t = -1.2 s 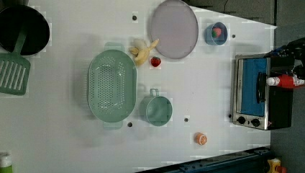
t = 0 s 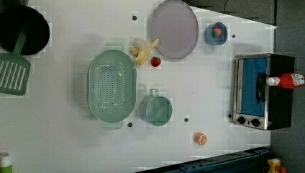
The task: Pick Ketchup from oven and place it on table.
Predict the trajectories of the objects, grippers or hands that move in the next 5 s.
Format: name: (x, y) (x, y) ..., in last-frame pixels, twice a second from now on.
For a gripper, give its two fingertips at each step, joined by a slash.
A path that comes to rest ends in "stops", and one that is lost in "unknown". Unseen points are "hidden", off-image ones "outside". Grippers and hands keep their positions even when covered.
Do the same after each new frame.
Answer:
red ketchup bottle: (288, 81) (288, 81) (288, 81) (288, 81) (288, 79) (288, 84) hidden hidden (256, 80) (222, 89) (204, 92)
black robot gripper: outside outside outside (293, 71)/(293, 91) (292, 72)/(291, 89) (291, 76)/(292, 93) outside outside (254, 70)/(267, 86) (221, 79)/(231, 94) (203, 82)/(211, 97)

